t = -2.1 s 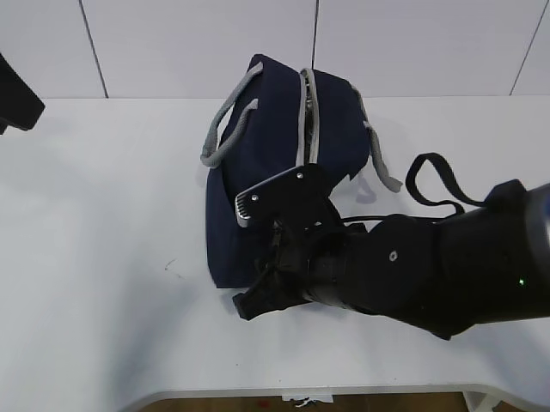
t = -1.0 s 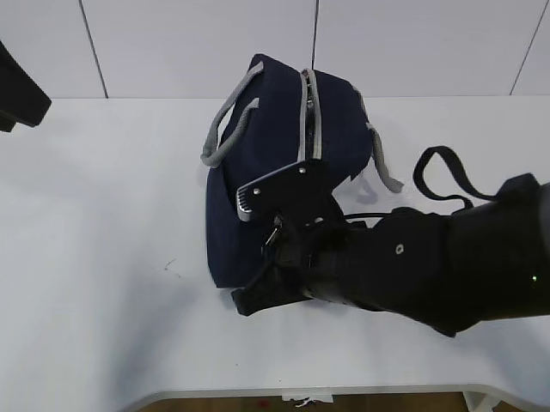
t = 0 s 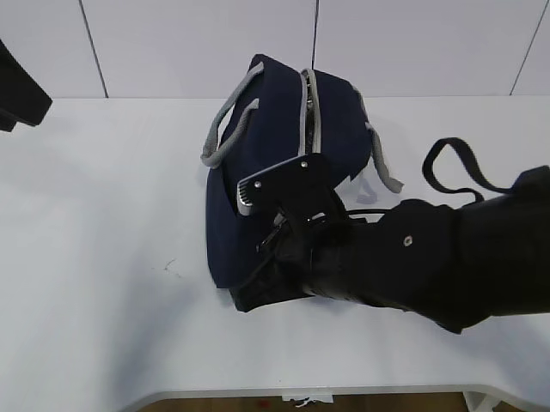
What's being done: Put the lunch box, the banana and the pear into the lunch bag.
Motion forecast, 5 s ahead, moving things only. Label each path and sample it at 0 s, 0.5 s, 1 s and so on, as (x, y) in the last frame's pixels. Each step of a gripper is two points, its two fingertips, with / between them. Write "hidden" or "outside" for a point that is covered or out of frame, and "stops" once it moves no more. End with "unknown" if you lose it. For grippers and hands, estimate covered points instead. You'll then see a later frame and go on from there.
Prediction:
navy and white lunch bag: (282, 170) (282, 169) (279, 160) (278, 148) (276, 137) (275, 126) (275, 135) (275, 146) (275, 155) stops
robot's left gripper: (16, 119)/(41, 114) (17, 119)/(41, 114) (24, 116)/(47, 110) (25, 115)/(47, 111) (126, 167)/(144, 173) (175, 177)/(198, 185) (215, 171)/(237, 179) (222, 193)/(223, 193) (207, 209)/(208, 209) (207, 211)/(208, 211) (206, 205)/(207, 205)
robot's right gripper: (264, 259)/(264, 259) (264, 224)/(264, 224) (284, 178)/(284, 178) (271, 102)/(271, 102) (270, 101)/(270, 101) (264, 74)/(264, 74) (263, 69)/(263, 69) (262, 56)/(263, 56) (299, 49)/(299, 49) (341, 22)/(341, 22) (337, 23)/(337, 23)

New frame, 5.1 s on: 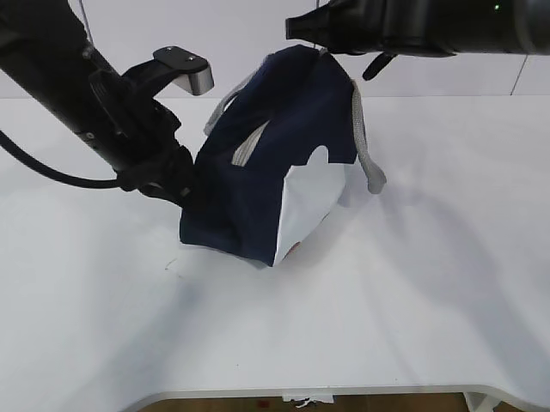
navy and white lunch bag: (275, 158) (274, 158) (273, 158) (272, 158) (269, 158) (260, 160) (245, 158) (230, 152) (215, 146) (222, 160) (228, 171)
robot's left gripper: (204, 204)/(205, 205) (201, 207)/(202, 209) (202, 137)/(237, 140) (265, 101)/(300, 92) (281, 115)/(297, 112) (251, 117)/(251, 117) (220, 119)/(220, 119) (198, 88)/(198, 88) (165, 61)/(165, 61) (189, 111)/(189, 111) (175, 97)/(203, 112)
robot's right gripper: (332, 30)/(332, 30) (313, 15)/(313, 15) (302, 13)/(302, 13) (295, 12)/(295, 12) (297, 12)/(298, 12) (299, 12)/(299, 12) (298, 13)/(298, 13) (313, 31)/(313, 31) (315, 52)/(315, 52) (323, 58)/(323, 58) (319, 60)/(319, 60)

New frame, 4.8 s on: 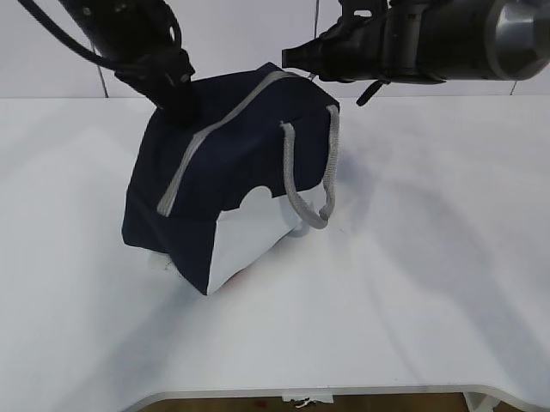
navy and white lunch bag: (229, 171) (228, 172) (228, 173) (228, 175) (226, 169) (223, 153) (216, 146) (208, 150) (205, 153) (210, 156) (216, 173)
robot's left gripper: (186, 115)/(195, 121) (183, 60)/(215, 74) (234, 80)/(265, 86) (254, 102)/(265, 104) (250, 102)/(251, 102) (235, 63)/(236, 63) (227, 49)/(227, 49) (223, 49)/(224, 50) (223, 50)/(223, 50) (228, 62)/(228, 62) (231, 76)/(232, 76)
robot's right gripper: (322, 60)/(322, 60) (319, 59)/(319, 59) (318, 59)/(318, 59) (318, 59)/(318, 59) (326, 60)/(326, 60) (328, 60)/(328, 60) (318, 80)/(318, 80) (306, 83)/(306, 83) (304, 94)/(304, 94) (314, 93)/(323, 95) (315, 68)/(340, 69)

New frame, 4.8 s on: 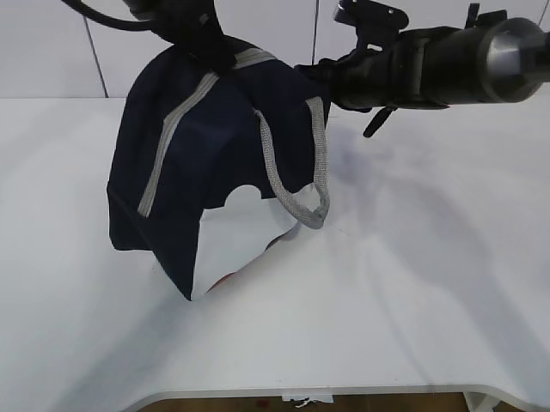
navy and white lunch bag: (213, 161) (222, 198) (220, 202) (218, 197) stops
robot's left gripper: (228, 65)/(229, 65) (241, 124)/(241, 124) (214, 123)/(237, 131) (177, 69)/(204, 80) (153, 58)/(183, 69) (141, 53)/(171, 63) (128, 39)/(159, 46) (65, 73)/(98, 82) outside/(8, 129) outside outside
robot's right gripper: (311, 88)/(334, 92) (325, 24)/(352, 20) (347, 62)/(375, 56) (344, 40)/(373, 33) (324, 78)/(350, 67) (315, 156)/(337, 143) (362, 226)/(385, 213) (410, 238)/(437, 225) (426, 252)/(456, 241) (466, 228)/(499, 218) outside

